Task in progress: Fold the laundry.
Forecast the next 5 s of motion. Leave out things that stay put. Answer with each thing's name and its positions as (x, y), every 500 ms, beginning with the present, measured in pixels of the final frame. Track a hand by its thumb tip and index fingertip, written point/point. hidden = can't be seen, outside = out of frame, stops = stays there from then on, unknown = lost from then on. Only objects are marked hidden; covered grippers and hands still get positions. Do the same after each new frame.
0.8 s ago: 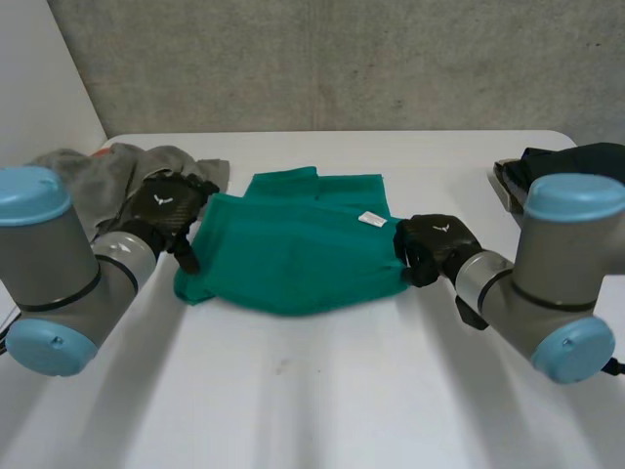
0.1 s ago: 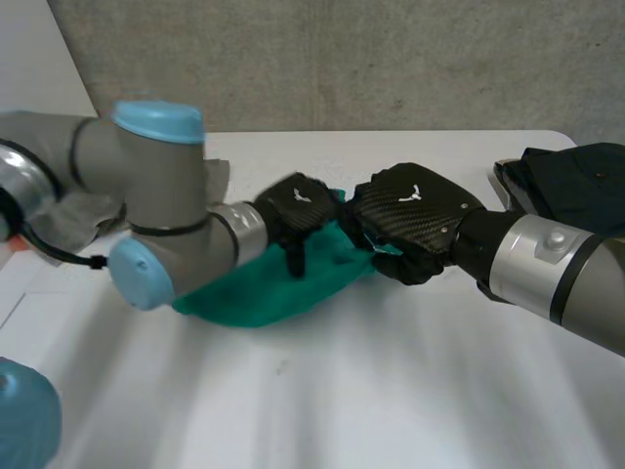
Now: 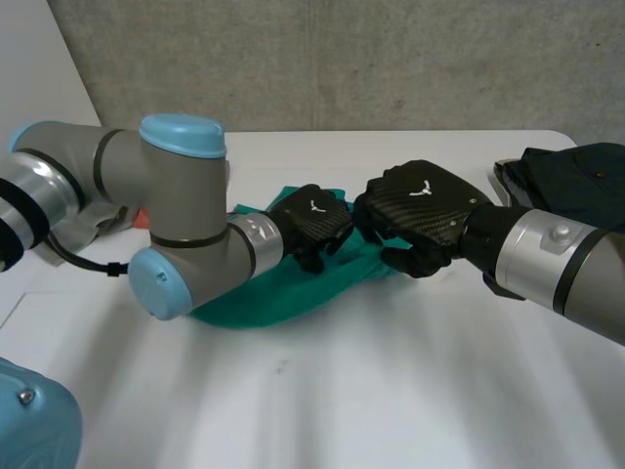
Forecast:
green towel: (288, 260) (285, 244) (282, 235) (275, 259) (270, 273) (269, 273) (261, 143) (291, 157) (320, 220) (321, 211) (327, 241)
left robot hand: (316, 269)/(344, 237) (291, 211)/(313, 176) (258, 178)/(278, 136) (191, 247)/(221, 178) (180, 299)/(225, 225) (217, 283)/(254, 239) outside (154, 254)/(161, 237) (141, 221)/(149, 203) (127, 205)/(135, 187) (118, 247)/(137, 222)
right robot hand: (384, 255)/(371, 240) (407, 221)/(393, 212) (420, 200)/(400, 188) (399, 232)/(349, 187) (366, 269)/(304, 211) (332, 267)/(295, 229) (400, 112)/(387, 93) (452, 164)/(439, 146) (463, 275)/(454, 238) (486, 263)/(482, 232) (518, 262)/(506, 244)

